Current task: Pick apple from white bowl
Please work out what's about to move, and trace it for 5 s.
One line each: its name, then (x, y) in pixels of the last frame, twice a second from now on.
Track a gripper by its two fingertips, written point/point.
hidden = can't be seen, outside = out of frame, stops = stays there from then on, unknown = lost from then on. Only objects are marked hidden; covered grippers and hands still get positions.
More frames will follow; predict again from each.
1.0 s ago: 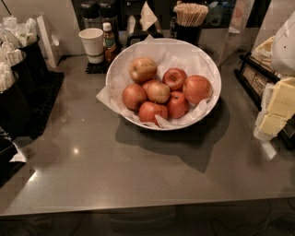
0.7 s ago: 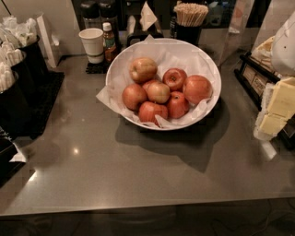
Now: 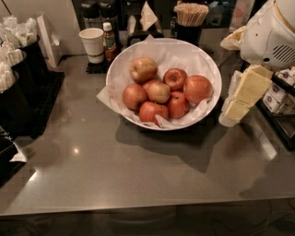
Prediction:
robot gripper with yellow fingers: (225, 123)/(223, 44) (212, 116)/(210, 41) (199, 108)/(198, 38) (196, 105)/(199, 39) (195, 104)/(201, 44) (193, 106)/(203, 50) (188, 109)/(197, 56) (183, 111)/(192, 61) (182, 113)/(189, 63) (181, 115)/(189, 69) (182, 111)/(189, 74)

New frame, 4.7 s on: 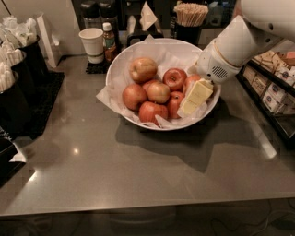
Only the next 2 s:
large red apple: (197, 89) (196, 90) (195, 89) (194, 83) (192, 64)
robot gripper with yellow fingers: (182, 115)/(189, 71) (182, 108)/(189, 76) (181, 105)/(187, 77) (181, 98)/(182, 72) (180, 83)/(177, 57)

